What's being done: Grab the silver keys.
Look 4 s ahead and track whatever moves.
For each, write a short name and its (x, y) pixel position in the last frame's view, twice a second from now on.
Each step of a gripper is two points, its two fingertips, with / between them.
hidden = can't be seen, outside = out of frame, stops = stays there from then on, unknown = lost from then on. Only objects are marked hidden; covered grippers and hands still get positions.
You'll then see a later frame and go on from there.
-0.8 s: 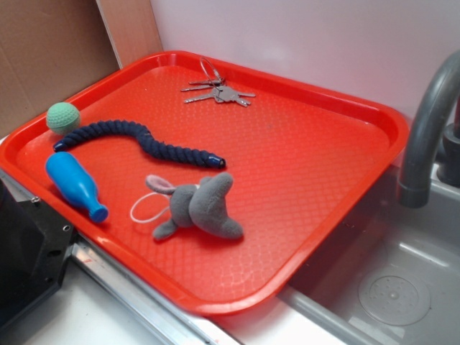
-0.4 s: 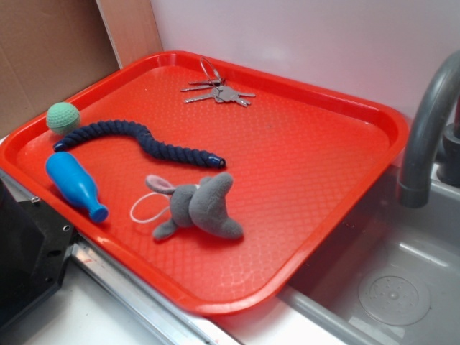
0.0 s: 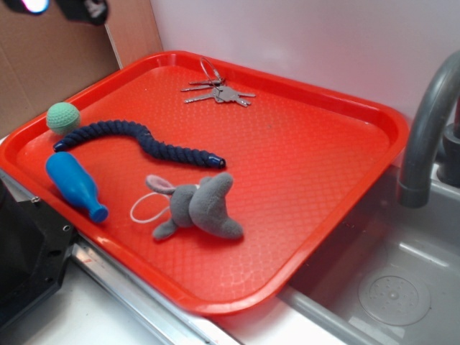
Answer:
silver keys: (218, 89) (218, 89) (218, 89) (218, 89) (218, 89) (216, 90) (214, 91) (187, 59) (172, 26)
robot's right gripper: (51, 11)/(101, 19) (107, 24)/(154, 27) (107, 21)/(154, 24) (139, 57)/(184, 54) (184, 63)/(226, 55) (201, 78)/(234, 74) (213, 83)/(227, 81) (191, 27)/(202, 29) outside

